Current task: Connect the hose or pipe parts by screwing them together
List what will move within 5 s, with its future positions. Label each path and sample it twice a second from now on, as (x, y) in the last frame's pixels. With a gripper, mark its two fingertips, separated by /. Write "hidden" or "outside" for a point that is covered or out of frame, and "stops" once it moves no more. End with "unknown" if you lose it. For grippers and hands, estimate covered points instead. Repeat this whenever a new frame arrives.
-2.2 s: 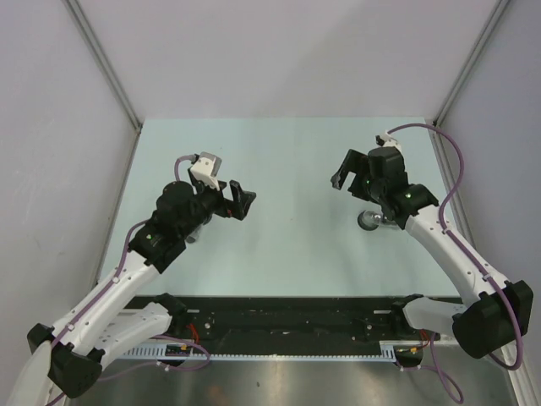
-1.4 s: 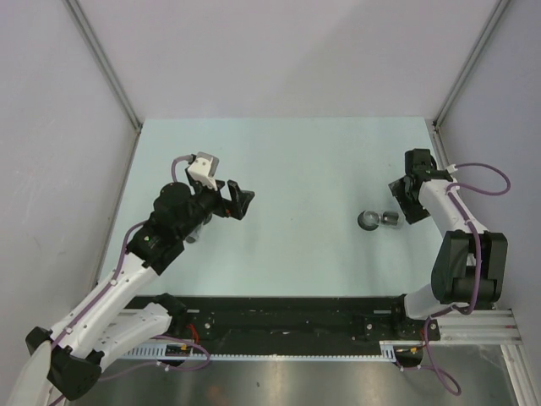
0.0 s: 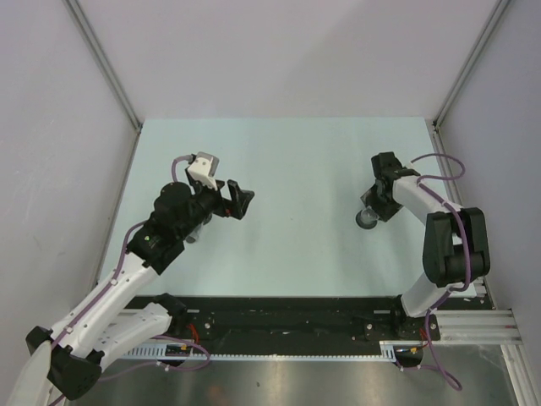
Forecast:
clear elbow pipe fitting with dark collar: (375, 215) (368, 211) (364, 209) (359, 207) (334, 214) (303, 223) (284, 231) (280, 230) (290, 226) (312, 223) (333, 219)
robot's left gripper: (224, 182)/(252, 190) (215, 181)/(244, 186) (209, 182)/(239, 186) (210, 185)/(240, 189) (214, 187)/(244, 193) (224, 191)/(251, 194) (242, 206)/(262, 205) (248, 210)/(267, 207) (198, 206)/(224, 200) (186, 214)/(212, 211) (190, 218)/(214, 216)
robot's right gripper: (368, 207)/(380, 218) (321, 220)/(336, 221) (358, 196)/(383, 212) (360, 196)/(380, 216) (356, 198)/(373, 213) (309, 211)/(323, 209) (280, 239)/(289, 228) (274, 232)/(282, 220) (283, 230)/(294, 220) (306, 218)/(320, 213) (327, 216)/(341, 217)

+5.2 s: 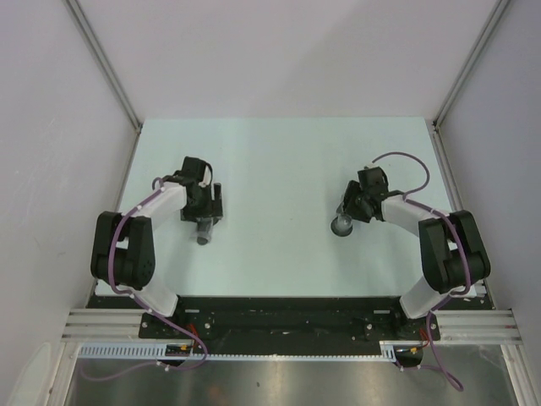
clear pipe fitting with dark ring nut: (206, 226) (217, 226) (226, 227) (226, 227) (224, 226) (239, 214) (254, 201) (260, 208) (265, 211) (265, 216) (264, 216)
robot's left gripper: (197, 220)/(219, 217) (215, 227)/(236, 221) (198, 211)/(218, 200) (184, 222)/(203, 208) (184, 222)/(202, 208) (183, 221)/(202, 208) (204, 192)/(224, 193) (241, 189)/(252, 202) (254, 201)/(259, 219) (263, 204)/(264, 224) (263, 208)/(264, 219)
robot's right gripper: (339, 211)/(353, 216) (341, 200)/(362, 209) (256, 233)/(274, 219) (232, 240)/(247, 223) (224, 239)/(235, 226) (225, 239)/(236, 227) (261, 205)/(268, 193) (276, 218)/(276, 205) (282, 222)/(277, 208) (282, 227)/(277, 212) (283, 228)/(278, 214)

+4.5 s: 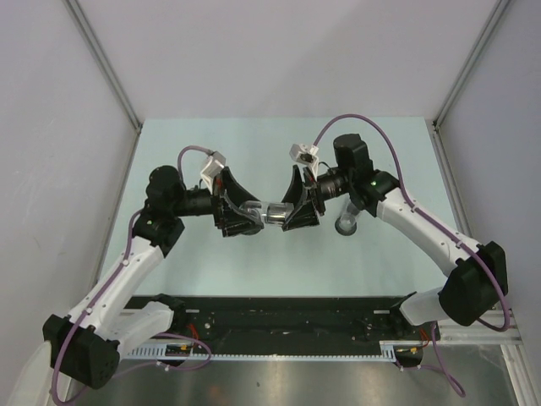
clear elbow pipe fitting with dark collar: (351, 214) (351, 214) (351, 214) (351, 214) (351, 214) (341, 217) (330, 217) (329, 217) (330, 224) (318, 229) (319, 228)
clear pipe fitting with dark ring nut: (265, 216) (264, 216) (262, 205) (249, 202) (241, 207) stops
robot's left gripper: (263, 204)/(264, 224) (263, 208)/(264, 219) (262, 197)/(265, 206) (245, 196)/(253, 199) (233, 203)/(243, 207) stops
robot's right gripper: (282, 227)/(277, 212) (283, 228)/(278, 214) (287, 199)/(290, 186) (333, 181)/(354, 187) (351, 195)/(376, 205) (329, 209)/(349, 225) (296, 191)/(311, 208) (313, 191)/(335, 189) (319, 218)/(330, 212) (302, 223)/(322, 215) (296, 221)/(317, 209)

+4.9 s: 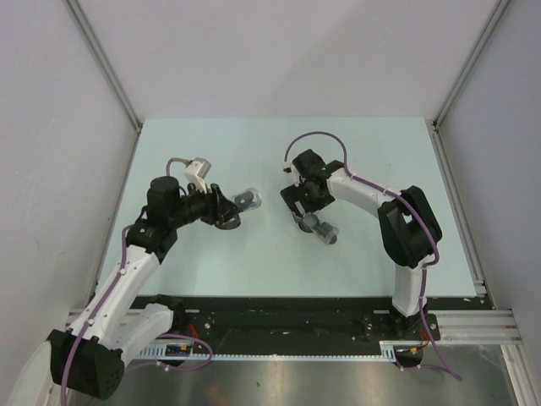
clear elbow pipe fitting with dark collar: (319, 228) (319, 228) (319, 228) (319, 228) (317, 225) (306, 213) (295, 200) (287, 191) (284, 189) (288, 218) (284, 217)
clear pipe fitting with dark ring nut: (238, 207) (238, 207) (238, 207) (238, 207) (238, 207) (240, 204) (241, 201) (242, 199) (242, 196) (239, 205) (238, 204)
robot's left gripper: (231, 203)/(241, 206) (230, 203)/(241, 206) (230, 203)/(241, 206) (230, 203)/(241, 206) (230, 203)/(241, 206) (232, 204)/(242, 207) (237, 195)/(245, 199) (236, 195)/(243, 200) (235, 192)/(242, 198) (233, 202)/(242, 203) (235, 202)/(243, 204)
robot's right gripper: (297, 221)/(318, 209) (300, 227)/(317, 215) (299, 227)/(316, 215) (299, 226)/(317, 215) (301, 224)/(316, 214) (290, 210)/(303, 202) (278, 182)/(281, 172) (287, 182)/(281, 171) (283, 174)/(277, 172) (282, 199)/(283, 208) (274, 199)/(273, 198)

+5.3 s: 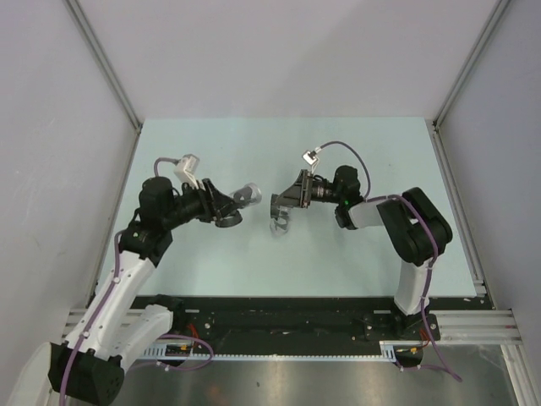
clear elbow pipe fitting with dark collar: (281, 214) (296, 222) (303, 226) (305, 225) (305, 225) (305, 225) (304, 225) (303, 225) stops
clear pipe fitting with dark ring nut: (238, 204) (235, 207) (235, 209) (235, 211) (235, 213) (233, 214) stops
robot's left gripper: (230, 201)/(240, 202) (227, 206)/(237, 206) (228, 207)/(238, 207) (228, 208)/(238, 208) (227, 212)/(238, 212) stops
robot's right gripper: (273, 201)/(275, 201) (286, 204)/(291, 211) (296, 202)/(307, 211) (305, 194)/(322, 189) (316, 214)/(327, 198) (304, 223)/(312, 207) (299, 222)/(306, 203) (300, 220)/(305, 202) (298, 218)/(304, 199) (299, 213)/(314, 194) (300, 204)/(319, 191)

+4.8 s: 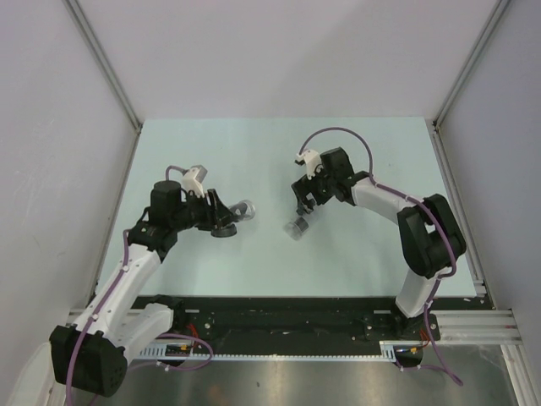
clear elbow pipe fitting with dark collar: (303, 221) (303, 221) (303, 220) (296, 216) (283, 208) (272, 203) (266, 208) (270, 210) (273, 211) stops
clear pipe fitting with dark ring nut: (232, 217) (232, 218) (232, 218) (233, 215) (234, 209) (236, 205) (240, 209) (243, 211) (247, 209) (248, 211) (249, 214)
robot's left gripper: (226, 215)/(236, 215) (226, 215)/(236, 216) (225, 216)/(236, 216) (225, 216)/(236, 216) (226, 216)/(236, 216) (228, 202)/(238, 202) (235, 206)/(243, 207) (240, 208)/(248, 208) (245, 206)/(251, 206) (246, 210)/(252, 209) (247, 213)/(253, 212)
robot's right gripper: (299, 207)/(317, 191) (300, 206)/(318, 195) (300, 211)/(316, 201) (300, 212)/(313, 203) (295, 208)/(305, 196) (272, 209)/(275, 189) (266, 213)/(268, 191) (269, 219)/(270, 196) (274, 224)/(275, 202) stops

